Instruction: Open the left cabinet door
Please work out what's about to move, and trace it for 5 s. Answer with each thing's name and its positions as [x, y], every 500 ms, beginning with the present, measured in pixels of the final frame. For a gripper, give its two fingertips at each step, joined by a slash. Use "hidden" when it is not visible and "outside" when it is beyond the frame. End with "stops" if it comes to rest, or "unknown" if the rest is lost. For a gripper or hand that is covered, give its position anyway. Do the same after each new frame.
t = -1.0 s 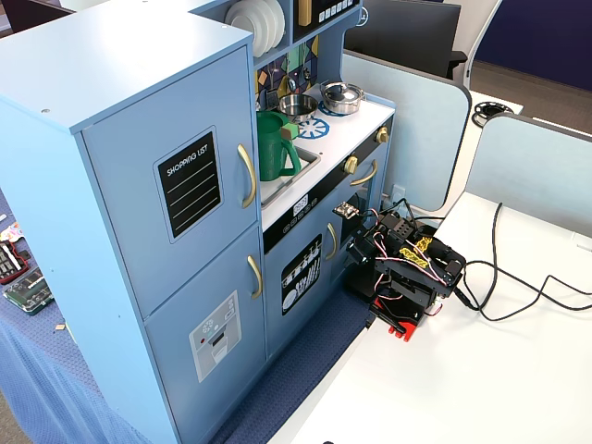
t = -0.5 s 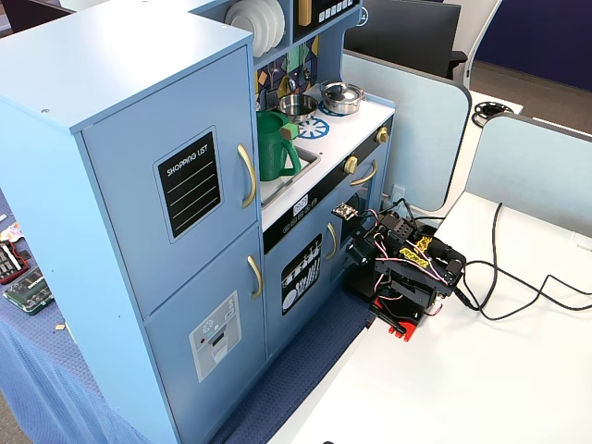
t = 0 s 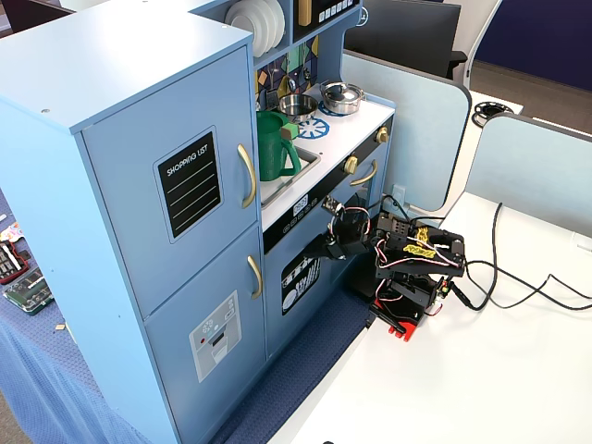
blue cabinet door with shopping list: [185, 179] [185, 179] [185, 179] [194, 186] [200, 190] [206, 197] [213, 206] [218, 212] stops
black robot gripper: [302, 256]/[301, 252] [271, 209]/[272, 199] [251, 194]/[253, 180] [255, 207]/[254, 191] [286, 213]/[283, 199] [290, 224]/[287, 210] [286, 235]/[283, 221] [289, 241]/[285, 229] [300, 239]/[297, 232] [317, 248]/[314, 244] [335, 261]/[333, 257]

